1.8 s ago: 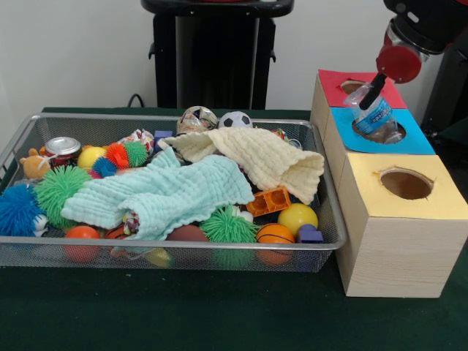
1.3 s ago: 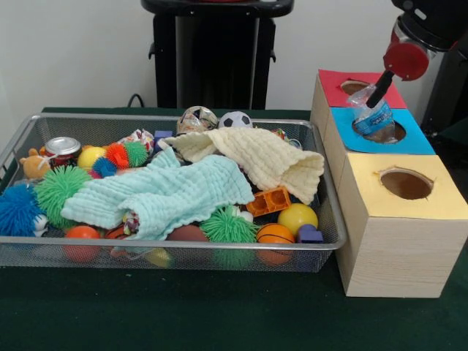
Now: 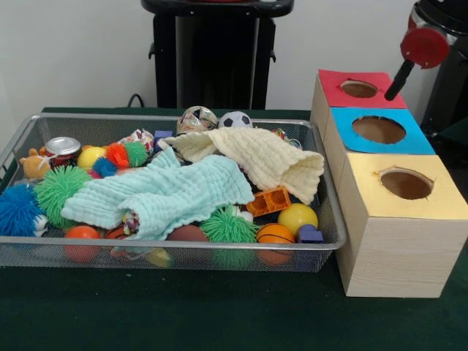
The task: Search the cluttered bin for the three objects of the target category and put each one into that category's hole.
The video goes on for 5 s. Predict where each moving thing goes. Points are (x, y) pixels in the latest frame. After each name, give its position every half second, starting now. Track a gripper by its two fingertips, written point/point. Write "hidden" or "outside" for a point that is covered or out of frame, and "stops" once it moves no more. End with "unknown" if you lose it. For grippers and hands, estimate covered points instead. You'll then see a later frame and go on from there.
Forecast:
gripper: (397, 86)/(391, 100) (366, 67)/(353, 79) (260, 83)/(234, 93) (204, 101)/(176, 112) (214, 122)/(188, 136) (242, 122)/(219, 139) (258, 116)/(236, 133) (273, 127)/(255, 146) (279, 138)/(262, 157) (272, 142)/(256, 161) (272, 139)/(257, 158)

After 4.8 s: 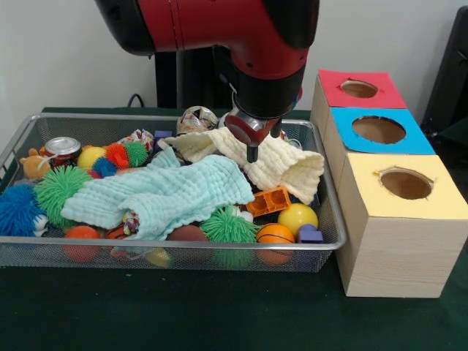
cream cloth: (256, 156) (256, 156) (256, 157) (256, 157) (255, 156) (232, 143) (192, 123) (153, 108) (147, 105) (139, 140) (131, 152)
gripper: (272, 141)/(256, 160) (272, 140)/(258, 159) (273, 144)/(259, 163) (269, 153)/(267, 157) (269, 149)/(269, 149) (240, 126)/(240, 126) (175, 85)/(175, 85) (137, 69)/(137, 69) (139, 69)/(139, 69) (129, 66)/(122, 73) (123, 60)/(103, 79)

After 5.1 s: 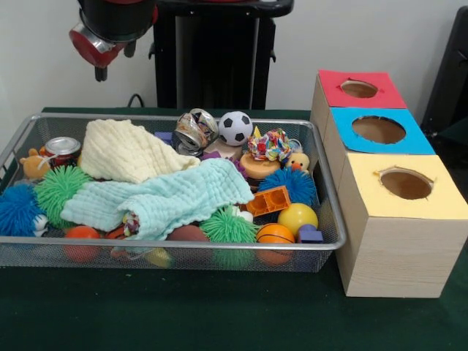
gripper: (125, 60)/(106, 79) (169, 88)/(151, 108) (174, 126)/(154, 145) (181, 159)/(161, 178) (208, 190)/(192, 210) (215, 208)/(202, 228) (210, 204)/(198, 224) (206, 193)/(194, 214) (216, 212)/(206, 233) (211, 209)/(200, 230) (205, 207)/(194, 227)

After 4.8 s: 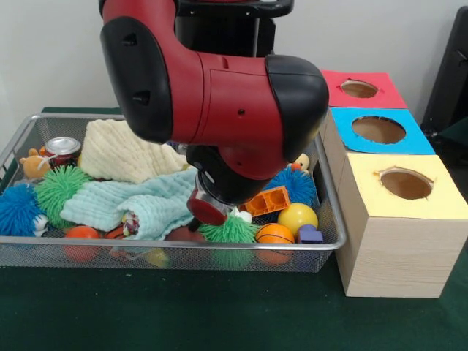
cream cloth: (129, 153) (129, 153) (127, 153) (123, 152) (123, 152) (114, 152) (104, 152) (97, 153) (97, 158) (98, 160) (99, 161)
light blue cloth: (159, 197) (156, 197) (145, 198) (132, 200) (132, 200) (120, 183) (87, 157) (64, 135) (69, 129) (69, 125) (69, 122)
crumpled colorful paper: (135, 221) (134, 221) (132, 222) (129, 220) (129, 220) (102, 201) (57, 172) (33, 151) (40, 146) (40, 142) (40, 140)
gripper: (208, 208)/(197, 229) (201, 204)/(190, 225) (179, 196)/(167, 217) (149, 199)/(145, 206) (147, 203)/(147, 203) (137, 186)/(137, 186) (78, 131)/(78, 131) (52, 110)/(52, 110) (59, 103)/(59, 103) (57, 97)/(57, 97) (56, 97)/(56, 97)

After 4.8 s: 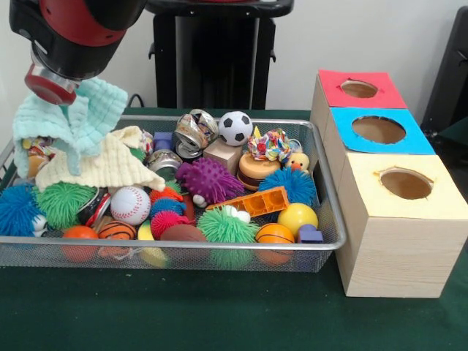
light blue cloth: (69, 122) (69, 122) (75, 120) (102, 113) (121, 169) (124, 186) stops
crumpled colorful paper: (40, 140) (40, 140) (48, 139) (75, 134) hidden hidden hidden hidden hidden hidden hidden
gripper: (56, 97)/(56, 97) (57, 97)/(57, 97) (62, 97)/(62, 97) (93, 89)/(93, 89) (112, 75)/(102, 101) (117, 75)/(107, 101) (172, 70)/(164, 98) (239, 64)/(235, 93) (275, 84)/(272, 111) (274, 100)/(271, 126) (271, 105)/(267, 130)

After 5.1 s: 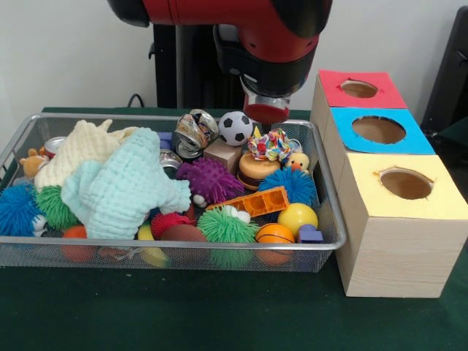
gripper: (273, 109)/(270, 129) (279, 123)/(279, 123) (283, 131)/(283, 132) (285, 118)/(281, 142) (289, 117)/(287, 141) (287, 119)/(285, 143) (268, 128)/(265, 151) (262, 137)/(258, 159) (265, 142)/(261, 164) (265, 139)/(262, 161) (270, 139)/(267, 161)

